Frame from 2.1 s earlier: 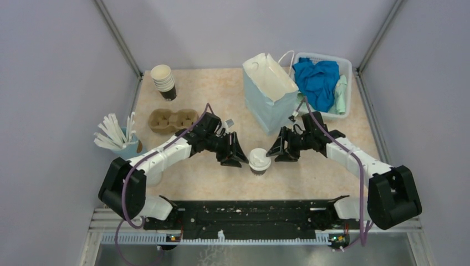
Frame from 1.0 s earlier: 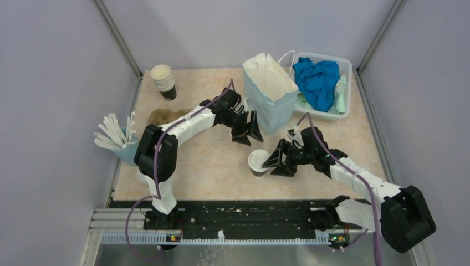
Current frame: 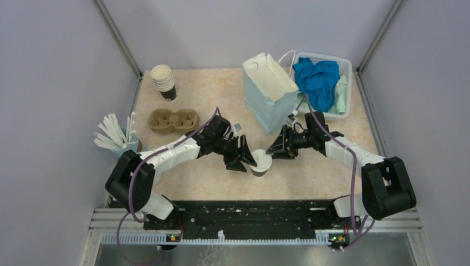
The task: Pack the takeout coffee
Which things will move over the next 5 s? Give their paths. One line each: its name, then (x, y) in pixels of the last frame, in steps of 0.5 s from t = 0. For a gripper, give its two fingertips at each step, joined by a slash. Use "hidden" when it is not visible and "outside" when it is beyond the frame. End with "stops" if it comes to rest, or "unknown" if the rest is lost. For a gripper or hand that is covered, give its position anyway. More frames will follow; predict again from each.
robot's left gripper: (247, 170)/(256, 165) (248, 165)/(255, 162) (241, 160)/(255, 157) (243, 159)/(249, 156) (244, 160)/(250, 158) (244, 159)/(251, 157) (246, 161)/(252, 159) stops
robot's right gripper: (266, 152)/(271, 157) (269, 162)/(272, 166) (269, 161)/(274, 167) (269, 161)/(274, 166) (268, 159)/(273, 164) (268, 158)/(272, 163) (268, 158)/(272, 163) (268, 158)/(273, 163) (274, 158)/(277, 161) (274, 162)/(276, 164) (274, 162)/(276, 164)

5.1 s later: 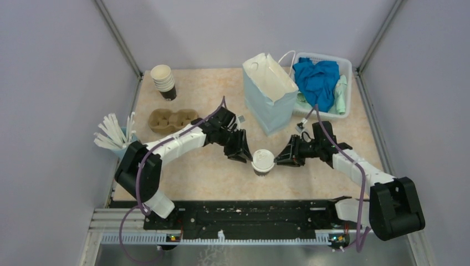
black coffee cup with white lid: (263, 162) (262, 161) (261, 162) (263, 161) (277, 158) (299, 154) (314, 152) stops
robot's left gripper: (246, 162)/(252, 160) (237, 157)/(247, 156) (231, 152)/(246, 151) (215, 158)/(232, 157) (214, 159)/(231, 157) (213, 159)/(230, 158) (200, 141)/(220, 139) (188, 123)/(198, 121) (192, 120)/(198, 119) (194, 119)/(197, 119) (191, 116)/(193, 115)
robot's right gripper: (274, 160)/(277, 162) (276, 152)/(284, 156) (258, 158)/(277, 151) (255, 162)/(274, 152) (261, 160)/(279, 152) (305, 147)/(325, 150) (306, 147)/(330, 149) (301, 136)/(325, 138) (299, 138)/(322, 140) stops

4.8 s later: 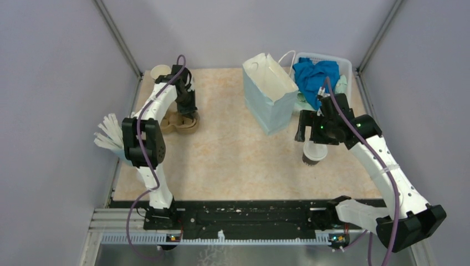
brown cardboard cup carrier: (174, 121) (177, 117) (190, 106) (179, 121) (175, 106) (191, 106) (202, 114) (208, 122) (208, 121) (214, 117) (216, 101)
brown cardboard cup carrier: (174, 123) (176, 120) (185, 112) (179, 124) (171, 125) stops
robot's left gripper: (193, 118)/(195, 118) (183, 108)/(183, 108) (177, 93)/(177, 93) (178, 105)/(178, 105) (182, 95)/(182, 95) (195, 89)/(195, 89) (197, 110)/(197, 110) (199, 115)/(199, 115) (200, 112)/(200, 112) (204, 107)/(204, 107) (201, 103)/(201, 103)
robot's right gripper: (297, 138)/(319, 140) (297, 139)/(319, 140) (294, 135)/(316, 136) (289, 143)/(311, 144) (288, 144)/(309, 145) (283, 143)/(304, 140) (230, 157)/(247, 143) (207, 145)/(218, 139) (205, 143)/(218, 137) (232, 132)/(254, 123) (283, 97)/(307, 102)

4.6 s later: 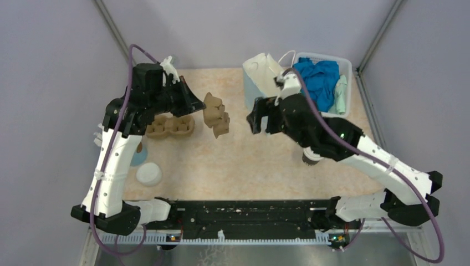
brown cardboard cup carrier: (216, 115) (216, 95) (219, 73) (233, 46) (240, 41) (242, 46) (239, 55) (230, 70) (232, 80) (243, 78) (250, 86)
light blue paper bag: (269, 93) (269, 93) (269, 93) (269, 93) (269, 96) (269, 100) (263, 104) (255, 109) (258, 110) (259, 111) (261, 113)
robot's left gripper: (204, 105)/(204, 105) (201, 102)/(201, 102) (205, 70)/(205, 70) (219, 45)/(219, 45) (236, 47)/(236, 47) (232, 48)/(232, 48) (226, 57)/(226, 57) (217, 71)/(217, 71) (222, 80)/(222, 80) (232, 76)/(232, 76) (242, 84)/(242, 84)
robot's right gripper: (248, 117)/(271, 112) (287, 97)/(309, 104) (282, 91)/(299, 101) (285, 95)/(291, 99) (281, 102)/(282, 103) (281, 100)/(288, 103) (267, 112)/(267, 112) (258, 121)/(258, 121) (255, 121)/(255, 121) (261, 121)/(261, 121) (261, 122)/(261, 122)

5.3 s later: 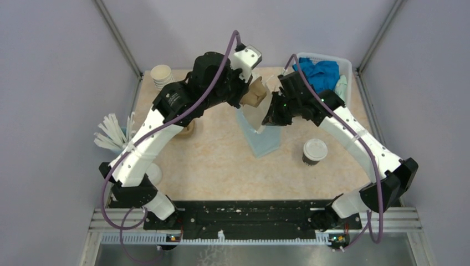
brown cardboard cup carrier: (253, 93) (261, 104) (263, 112) (258, 119) (258, 119) (256, 116) (244, 100) (251, 126) (254, 137) stops
light blue paper bag: (261, 114) (261, 114) (261, 113) (260, 113) (259, 112) (258, 110) (248, 92) (255, 120) (257, 132) stops
robot's left gripper: (248, 89)/(248, 89) (258, 97)/(258, 97) (257, 96)/(257, 96) (234, 93)/(258, 103) (222, 103)/(243, 100) (231, 94)/(231, 94) (227, 62)/(227, 62) (205, 103)/(224, 96) (208, 107)/(228, 101) (232, 89)/(250, 88) (241, 100)/(253, 99)
robot's right gripper: (264, 123)/(264, 123) (271, 120)/(271, 120) (270, 121)/(270, 121) (267, 121)/(277, 123) (273, 100)/(296, 99) (270, 75)/(273, 75) (272, 53)/(272, 53) (259, 89)/(277, 89) (278, 109)/(298, 110) (278, 148)/(294, 153) (258, 138)/(272, 146)

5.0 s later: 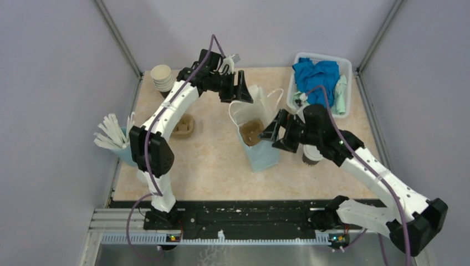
black coffee cup with white lid: (314, 151) (314, 151) (314, 151) (314, 151) (314, 151) (314, 151) (314, 151) (314, 151) (314, 151) (314, 150) (311, 143)
brown cardboard cup carrier: (253, 134) (237, 121) hidden hidden hidden hidden hidden hidden hidden hidden hidden
light blue paper bag: (256, 129) (237, 112) stops
robot's left gripper: (241, 102)/(252, 101) (212, 109)/(229, 106) (200, 108)/(219, 105) (201, 112)/(220, 108) (202, 113)/(221, 109) (203, 113)/(222, 110) (203, 113)/(222, 110) (203, 114)/(222, 110) (202, 114)/(221, 110) (200, 113)/(216, 109) (204, 110)/(213, 109)
robot's right gripper: (258, 135)/(273, 143) (253, 103)/(271, 108) (280, 108)/(304, 109) (307, 149)/(332, 151) (306, 146)/(329, 148) (307, 147)/(329, 148) (307, 146)/(328, 147) (307, 147)/(327, 148) (307, 147)/(326, 148) (308, 147)/(326, 148) (307, 143)/(323, 144)

